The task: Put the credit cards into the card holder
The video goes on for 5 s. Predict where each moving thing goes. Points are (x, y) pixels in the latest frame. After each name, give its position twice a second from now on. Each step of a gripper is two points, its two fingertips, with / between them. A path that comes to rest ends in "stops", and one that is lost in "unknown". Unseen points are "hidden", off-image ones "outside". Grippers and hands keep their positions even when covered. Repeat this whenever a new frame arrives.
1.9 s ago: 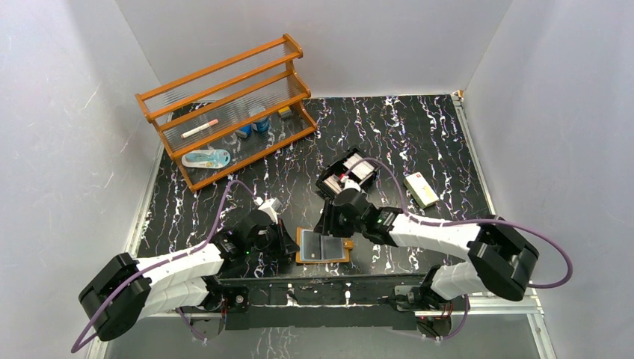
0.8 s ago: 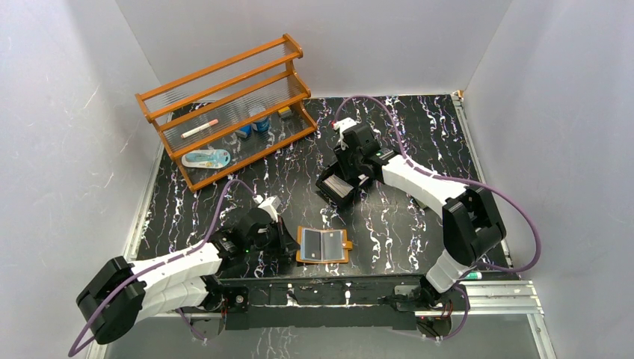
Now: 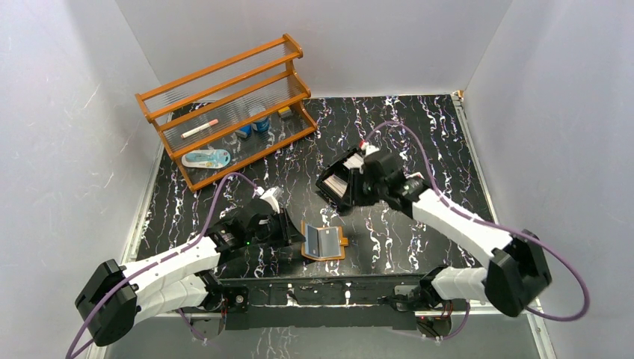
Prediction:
robot's right gripper: (342, 200)/(348, 200) (323, 234)/(325, 234) (326, 240)/(328, 240) (320, 242)/(322, 242) (317, 245)/(319, 245) (316, 245)/(318, 245) (315, 245)/(318, 245) (316, 245)/(319, 245) (318, 238)/(324, 237) (326, 221)/(336, 220) (340, 181)/(350, 178)

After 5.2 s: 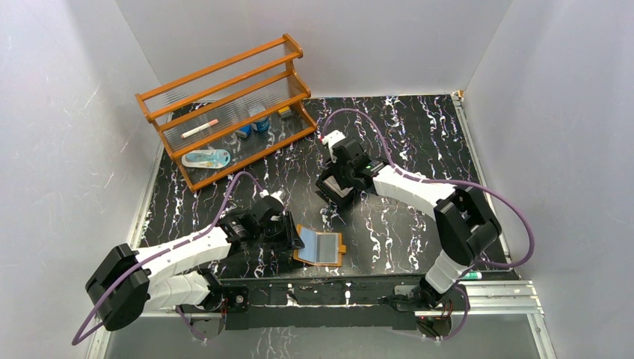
black credit card: hidden hidden hidden hidden hidden (336, 238) (332, 240) (332, 242) (329, 245) (326, 247) (324, 247)
robot's right gripper: (340, 179)/(347, 175) (341, 176)/(344, 173) (346, 168)/(346, 168) (347, 160)/(347, 160) (349, 207)/(349, 207) (343, 232)/(343, 232) (337, 235)/(337, 235) (337, 237)/(337, 237) (336, 239)/(336, 239) (331, 242)/(331, 242) (325, 242)/(325, 242)

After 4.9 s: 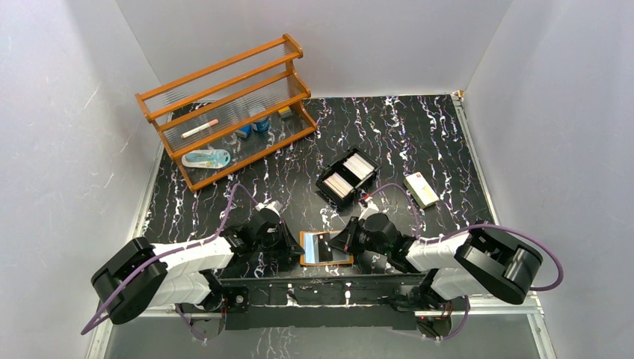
black credit card: (325, 247) (319, 248) (318, 248) (317, 248) (316, 248) (315, 248) stops
robot's left gripper: (303, 251)/(304, 251) (302, 251)/(303, 251) (303, 250)/(304, 249) (303, 250)/(304, 250) (302, 250)/(303, 250) (302, 250)/(303, 250) (298, 252)/(300, 251) (290, 250)/(299, 246) (281, 235)/(297, 230) (269, 233)/(293, 228) (261, 230)/(282, 224)
robot's right gripper: (329, 241)/(329, 241) (322, 241)/(325, 242) (328, 242)/(333, 242) (316, 242)/(322, 242) (315, 241)/(323, 242) (316, 241)/(325, 242) (313, 243)/(320, 244) (313, 220)/(323, 217) (347, 170)/(358, 166) (348, 166)/(359, 159) (347, 172)/(356, 165)

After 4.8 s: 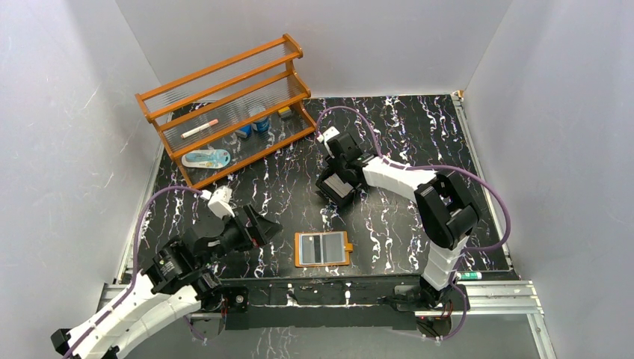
black card tray: (347, 177) (348, 176) (350, 175) (351, 174) (353, 173) (354, 171) stops
robot's left gripper: (261, 231)/(282, 225) (262, 236)/(287, 231) (271, 236)/(296, 232) (274, 237)/(299, 233) (274, 236)/(298, 232) (275, 236)/(299, 233) (278, 237)/(302, 233) stops
robot's right gripper: (347, 172)/(356, 165) (356, 168)/(358, 166) (355, 161)/(356, 161) (355, 173)/(363, 167) (364, 167)/(366, 165) (364, 166)/(365, 166) (365, 163)/(365, 163) (363, 161)/(364, 161) (365, 156)/(367, 155) (366, 159)/(371, 156) (362, 162)/(371, 156)

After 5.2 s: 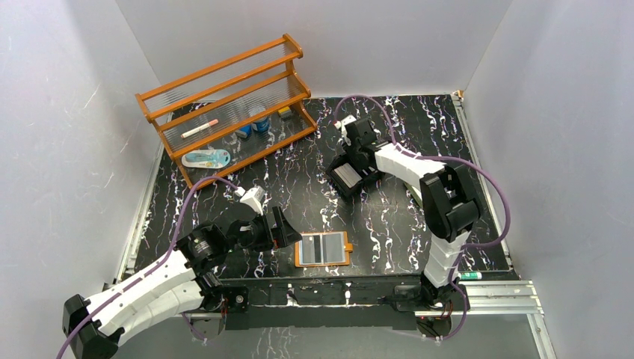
black credit card: hidden hidden hidden hidden hidden hidden (337, 156) (322, 177) (317, 188) (315, 203) (314, 219)
robot's left gripper: (278, 241)/(301, 236) (277, 240)/(300, 236) (277, 242)/(300, 237) (277, 242)/(300, 237) (277, 242)/(301, 237) (276, 241)/(300, 236) (291, 221)/(310, 214) (302, 201)/(313, 196) (310, 190)/(315, 187) (312, 193)/(312, 192) (310, 219)/(311, 218)
robot's right gripper: (362, 163)/(371, 157) (368, 161)/(373, 157) (370, 159)/(373, 157) (372, 156)/(372, 156) (371, 154)/(371, 154) (367, 154)/(367, 154) (344, 151)/(344, 151) (330, 174)/(330, 174) (324, 189)/(324, 189) (328, 194)/(331, 195) (346, 210)/(354, 213)

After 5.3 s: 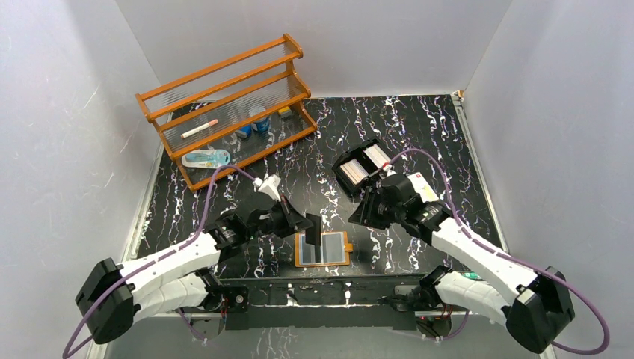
black credit card: (313, 230) (314, 244) (315, 245) (315, 246) (314, 247) (313, 248) (312, 248) (310, 248) stops
robot's left gripper: (311, 223)/(312, 222) (312, 234)/(313, 234) (313, 239)/(314, 238) (313, 239)/(314, 239) (310, 241)/(311, 240) (312, 241)/(313, 241) (312, 243)/(312, 242) (311, 242)/(312, 242) (311, 243)/(314, 242) (311, 242)/(320, 239) (312, 245)/(323, 242)
robot's right gripper: (350, 219)/(358, 221) (341, 240)/(350, 241) (342, 244)/(348, 244) (342, 247)/(344, 247) stops

